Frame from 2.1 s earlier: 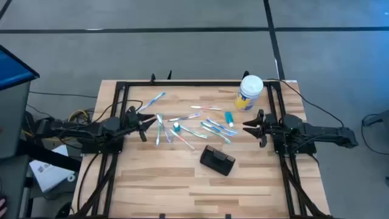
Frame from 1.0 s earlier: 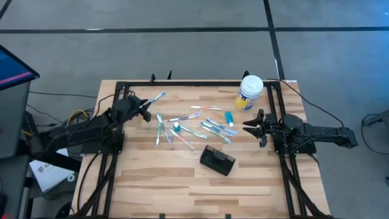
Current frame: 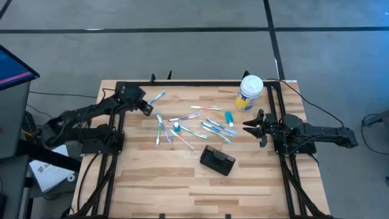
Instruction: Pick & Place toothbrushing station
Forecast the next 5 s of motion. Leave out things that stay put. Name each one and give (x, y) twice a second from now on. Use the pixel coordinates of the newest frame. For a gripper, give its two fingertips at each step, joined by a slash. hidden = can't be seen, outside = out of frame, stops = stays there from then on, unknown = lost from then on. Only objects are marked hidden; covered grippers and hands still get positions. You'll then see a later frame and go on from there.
blue and white toothbrush: (152, 102) (152, 102) (152, 102) (152, 102) (152, 102) (152, 102) (154, 103) (156, 104) (165, 109) (175, 114) (184, 121)
robot's left gripper: (143, 101)/(146, 103) (141, 105)/(144, 107) (138, 104)/(143, 109) (137, 107)/(141, 111) (137, 108)/(141, 112) (137, 109)/(140, 113) (139, 112)/(139, 112) (142, 112)/(143, 112) (152, 106)/(152, 106) (160, 104)/(160, 104) (170, 110)/(170, 110)
robot's right gripper: (242, 128)/(242, 124) (242, 128)/(242, 124) (242, 128)/(242, 124) (242, 128)/(242, 124) (242, 128)/(242, 124) (242, 128)/(242, 124) (242, 128)/(242, 124) (243, 127)/(243, 123) (242, 126)/(242, 122) (238, 125)/(238, 120) (225, 126)/(225, 121)

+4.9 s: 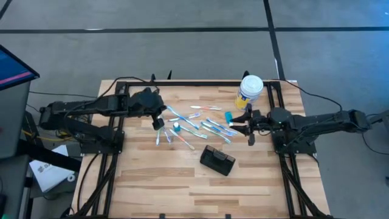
blue and white toothbrush: (183, 118) (188, 131) (194, 137) (195, 139) (194, 140) (193, 140) (193, 140) (193, 140) (193, 140) (195, 139) (203, 140)
robot's left gripper: (168, 108)/(168, 108) (178, 117)/(179, 117) (189, 124)/(189, 124) (191, 124)/(191, 124) (191, 125)/(191, 125) (191, 125)/(191, 125) (191, 125)/(191, 125) (191, 125)/(191, 125) (192, 125)/(192, 125) (189, 118)/(189, 119) (187, 116)/(188, 117)
robot's right gripper: (228, 126)/(228, 121) (215, 130)/(214, 125) (207, 134)/(206, 129) (201, 139)/(200, 134) (194, 141)/(192, 136) (193, 138)/(191, 133) (191, 138)/(189, 133) (190, 138)/(188, 134) (189, 137)/(188, 136) (189, 136)/(189, 136) (199, 140)/(199, 140)

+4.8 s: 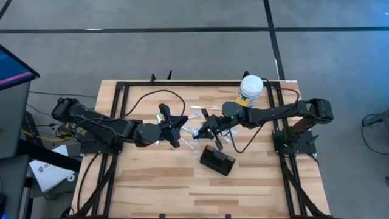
blue and white toothbrush: (197, 139) (211, 142) (224, 147) (229, 155) (230, 156) (231, 154) (231, 155) (230, 157) stops
robot's right gripper: (194, 138)/(194, 138) (208, 139)/(208, 139) (221, 146)/(221, 146) (227, 157)/(227, 157) (227, 156)/(227, 156) (229, 154)/(229, 154) (228, 155)/(228, 154) (226, 157)/(226, 157) (226, 158)/(226, 156) (227, 161)/(226, 156) (233, 157)/(232, 150)

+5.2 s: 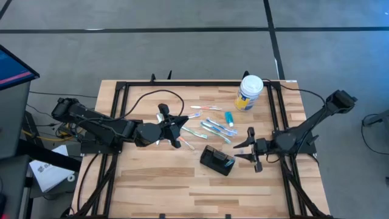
robot's left gripper: (188, 116)/(188, 117) (190, 117)/(190, 119) (188, 134)/(188, 134) (190, 144)/(189, 146) (189, 146)/(188, 150) (189, 142)/(188, 146) (189, 142)/(188, 147) (189, 142)/(188, 147) (186, 142)/(185, 147) (186, 143)/(186, 143) (188, 142)/(188, 142)
robot's right gripper: (234, 154)/(233, 147) (232, 142)/(232, 136) (230, 137)/(230, 131) (230, 137)/(231, 132) stops

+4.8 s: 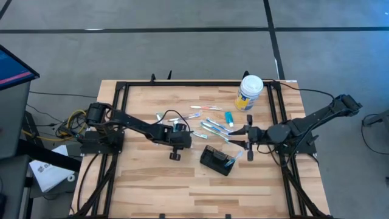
orange and white toothbrush: hidden (188, 137) (194, 131) (200, 134) (207, 136) (212, 137) (214, 137) (215, 137) (215, 138) (215, 138) (218, 138)
robot's left gripper: (186, 143)/(186, 143) (191, 137)/(191, 137) (195, 130)/(195, 130) (202, 133)/(202, 133) (210, 136)/(210, 136) (214, 137)/(214, 137) (216, 137)/(216, 137) stops
robot's right gripper: (228, 140)/(228, 134) (228, 140)/(228, 134) (228, 139)/(228, 133) (228, 137)/(228, 131) (222, 136)/(222, 130) (221, 138)/(221, 133) (221, 138)/(221, 133) (219, 139)/(219, 133) (218, 137)/(218, 132) (218, 138)/(218, 138) (221, 137)/(221, 137)

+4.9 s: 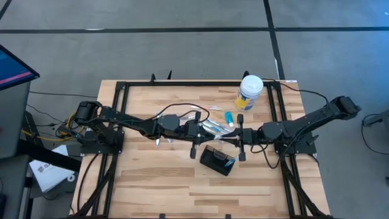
orange and white toothbrush: (216, 139) (226, 137) (235, 135) (238, 139) (235, 150) (231, 160) (228, 165) stops
robot's right gripper: (219, 138)/(219, 138) (226, 135)/(226, 135) (236, 127)/(236, 127) (239, 139)/(239, 139) (234, 150)/(234, 150) (231, 159)/(230, 158) (227, 163)/(227, 162) (228, 164)/(228, 164) (229, 164)/(229, 163) (229, 162)/(229, 162) (227, 164)/(227, 164)

